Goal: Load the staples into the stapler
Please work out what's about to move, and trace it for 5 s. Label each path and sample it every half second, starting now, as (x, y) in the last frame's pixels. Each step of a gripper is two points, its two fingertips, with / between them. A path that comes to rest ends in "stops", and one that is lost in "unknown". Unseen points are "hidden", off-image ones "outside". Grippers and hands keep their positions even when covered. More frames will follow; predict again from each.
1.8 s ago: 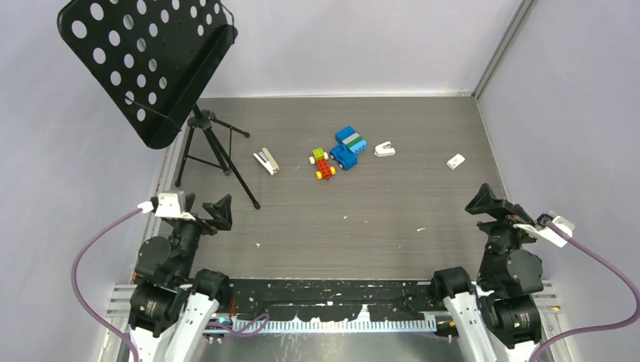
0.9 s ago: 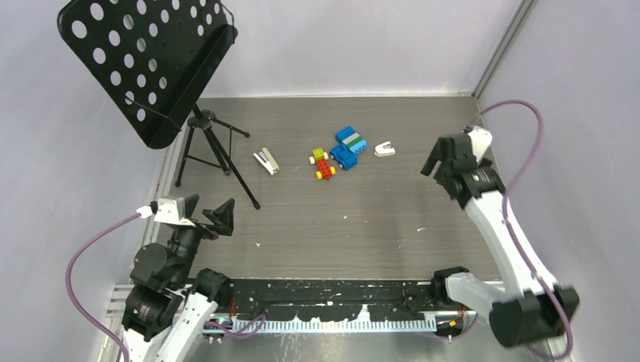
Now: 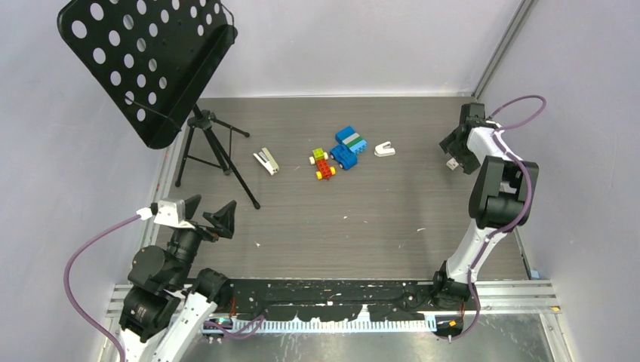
white staple box: (455, 161) (455, 161) (452, 167) (400, 183) hidden hidden hidden (334, 225) stops
robot's left gripper: (201, 194)/(235, 199) (202, 194)/(235, 199) (202, 194)/(236, 199) (204, 193)/(237, 199) (213, 192)/(246, 198) (231, 196)/(261, 199) (249, 210)/(275, 209) (276, 221)/(298, 215) (297, 221)/(314, 213) (312, 226)/(323, 220) (321, 224)/(327, 221)
robot's right gripper: (448, 154)/(466, 171) (448, 158)/(461, 171) (450, 164)/(456, 170) (401, 182)/(409, 185) (338, 215)/(346, 211) (329, 235)/(336, 229) (329, 235)/(342, 224) (341, 231)/(355, 222) (344, 220)/(361, 215) (345, 221)/(362, 221) (345, 225)/(361, 224)

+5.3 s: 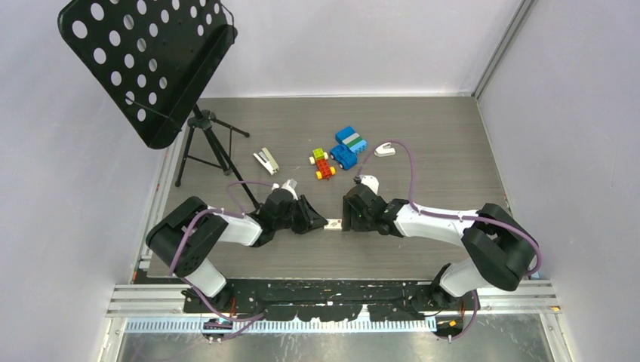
white staple box: (334, 225) (334, 225) (334, 225) (331, 225) (324, 225) (316, 225) (316, 225) stops
robot's left gripper: (323, 224)/(327, 221) (327, 221)/(327, 221) (327, 221)/(327, 221) (325, 222)/(325, 222) (310, 222)/(310, 221) (307, 223)/(308, 222) (302, 224)/(305, 222) (299, 226)/(303, 224) stops
robot's right gripper: (343, 224)/(360, 224) (342, 224)/(359, 224) (344, 223)/(358, 223) (345, 218)/(359, 214) (339, 232)/(348, 218) (331, 237)/(336, 221) (329, 238)/(334, 222) (328, 236)/(331, 221) (327, 235)/(330, 219) stops

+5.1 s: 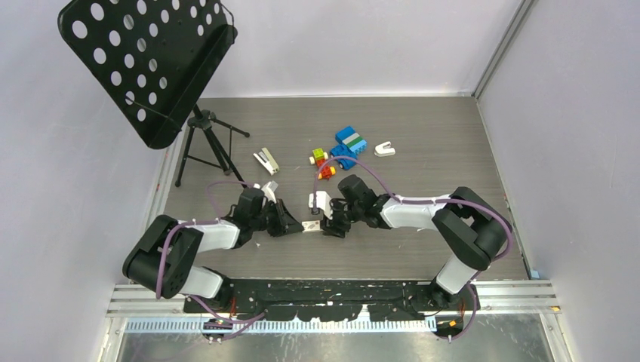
grey tray of staples: hidden hidden hidden hidden hidden hidden (318, 227) (324, 227) (332, 227) stops
robot's left gripper: (301, 228)/(302, 227) (300, 228)/(302, 227) (300, 228)/(302, 227) (300, 228)/(302, 227) (300, 228)/(302, 227) (300, 227)/(301, 227) (300, 228)/(301, 228) (300, 228)/(300, 228) (299, 228)/(300, 228) (291, 224)/(305, 219) (280, 195)/(306, 191)
robot's right gripper: (324, 233)/(324, 220) (322, 233)/(322, 220) (322, 233)/(322, 220) (321, 232)/(320, 219) (321, 231)/(321, 222) (323, 230)/(322, 222) (328, 230)/(328, 222) (335, 230)/(335, 222) (341, 231)/(341, 223) (344, 234)/(347, 214) (347, 200)/(367, 179)

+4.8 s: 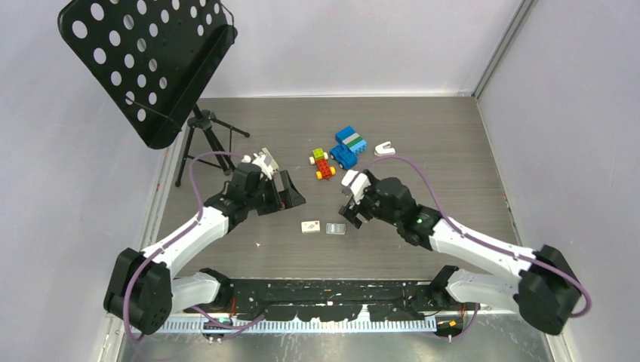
beige and white stapler: (266, 161) hidden hidden hidden hidden hidden hidden hidden (333, 194) (332, 192) (340, 189)
robot's left gripper: (282, 206)/(304, 200) (272, 180)/(301, 176) (263, 173)/(289, 165) (264, 172)/(284, 163) (278, 175)/(288, 171) (297, 205)/(308, 203) (318, 207)/(327, 205) (325, 208)/(334, 205) (327, 209)/(335, 207) (325, 207)/(335, 205) (309, 198)/(332, 203)
robot's right gripper: (343, 210)/(357, 186) (364, 186)/(393, 174) (371, 179)/(402, 172) (369, 180)/(399, 172) (368, 181)/(398, 173) (364, 184)/(394, 179) (348, 180)/(374, 183) (339, 182)/(358, 193) (331, 183)/(343, 191) (332, 181)/(338, 184) (339, 174)/(345, 175)

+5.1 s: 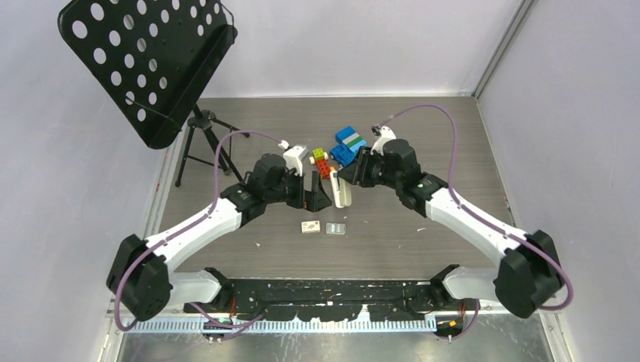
beige and white stapler: (341, 189) (350, 208) (348, 213) (349, 218) (346, 220) (343, 221) (343, 210) (328, 210) (332, 210) (339, 214) (342, 215)
robot's left gripper: (309, 195)/(331, 202) (325, 191)/(336, 212) (341, 201)/(342, 220) (342, 211)/(342, 218) (339, 214)/(340, 221) (336, 215)/(337, 222) (333, 204)/(335, 213) (317, 204)/(321, 211) (324, 205)/(327, 212) (332, 207)/(333, 215) (334, 210)/(335, 218)
robot's right gripper: (340, 174)/(347, 174) (345, 196)/(350, 191) (342, 202)/(345, 195) (341, 209)/(343, 202) (338, 213)/(339, 205) (335, 215)/(336, 207) (344, 200)/(346, 191) (375, 161)/(375, 161) (355, 182)/(357, 172) (337, 214)/(338, 193) (333, 217)/(332, 204)

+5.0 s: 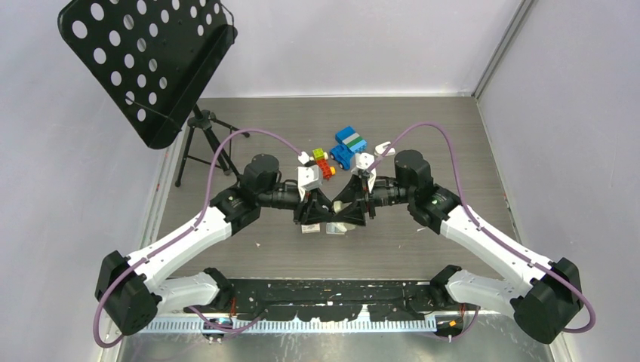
beige and white stapler: (342, 216) (343, 210) (342, 197) (343, 190) (348, 192) (346, 199) (343, 207) (342, 209) (339, 211) (311, 204) (287, 200)
robot's left gripper: (334, 209)/(335, 218) (331, 208)/(332, 217) (317, 194)/(320, 203) (316, 194)/(319, 202) (308, 192)/(321, 215) (321, 179)/(334, 205) (335, 194)/(346, 215) (342, 209)/(347, 218) (343, 213)/(345, 216) (311, 201)/(315, 203) (283, 201)/(288, 201)
robot's right gripper: (332, 218)/(332, 203) (339, 211)/(339, 201) (362, 184)/(363, 175) (370, 175)/(371, 167) (375, 168)/(376, 160) (362, 180)/(362, 172) (355, 187)/(356, 178) (354, 189)/(355, 180) (353, 188)/(354, 180) (360, 175)/(374, 163) (385, 174)/(406, 182)

